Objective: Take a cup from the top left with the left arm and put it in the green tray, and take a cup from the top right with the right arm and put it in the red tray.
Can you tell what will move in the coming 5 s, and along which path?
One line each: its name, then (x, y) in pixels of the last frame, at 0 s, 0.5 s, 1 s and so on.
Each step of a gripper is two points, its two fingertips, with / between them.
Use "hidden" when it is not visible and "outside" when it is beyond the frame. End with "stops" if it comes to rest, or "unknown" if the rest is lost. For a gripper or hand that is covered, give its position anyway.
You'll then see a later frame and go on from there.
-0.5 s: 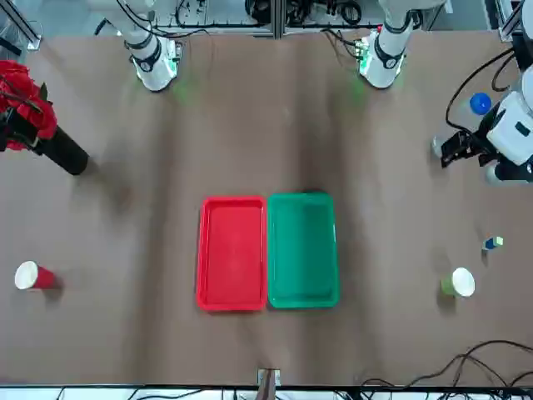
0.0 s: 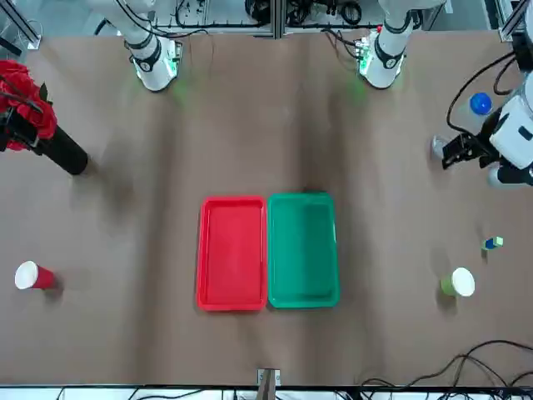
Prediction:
red paper cup: (34, 276) (34, 276) (34, 276) (34, 276) (34, 276) (34, 276) (35, 276) (37, 275) (72, 273) (148, 262) (202, 240)
green paper cup: (458, 283) (458, 283) (458, 283) (458, 283) (458, 283) (459, 281) (447, 276) (396, 254) hidden hidden hidden
left gripper: (40, 155)/(44, 144) (40, 209)/(45, 199) (40, 263)/(45, 255) (39, 276)/(43, 264) (43, 279)/(48, 266) (45, 282)/(51, 268) (40, 282)/(47, 266) (40, 280)/(47, 264) (73, 281)/(77, 266) (147, 273)/(149, 254) (207, 255)/(202, 231)
right gripper: (442, 150)/(445, 169) (447, 204)/(450, 219) (451, 258)/(455, 268) (444, 270)/(447, 280) (443, 272)/(447, 283) (447, 272)/(453, 286) (435, 268)/(440, 282) (381, 249)/(386, 262) (301, 230)/(305, 243) (293, 235)/(298, 251) (298, 238)/(302, 255)

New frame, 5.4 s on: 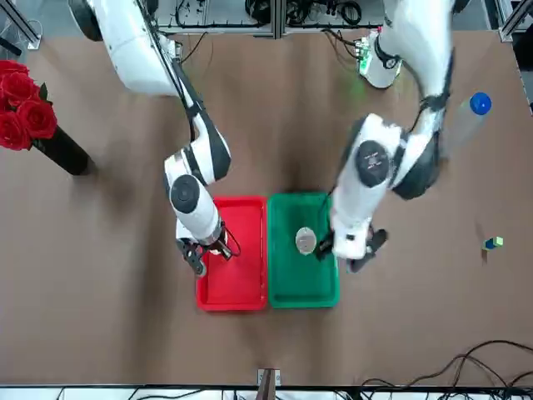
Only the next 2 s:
left gripper: (225, 254)/(219, 233) (228, 255)/(222, 232) (170, 256)/(168, 238) (111, 258)/(114, 244) (52, 259)/(59, 251)
right gripper: (316, 245)/(320, 259) (383, 223)/(389, 235) (402, 199)/(406, 214) (420, 176)/(424, 193) (439, 152)/(441, 172)

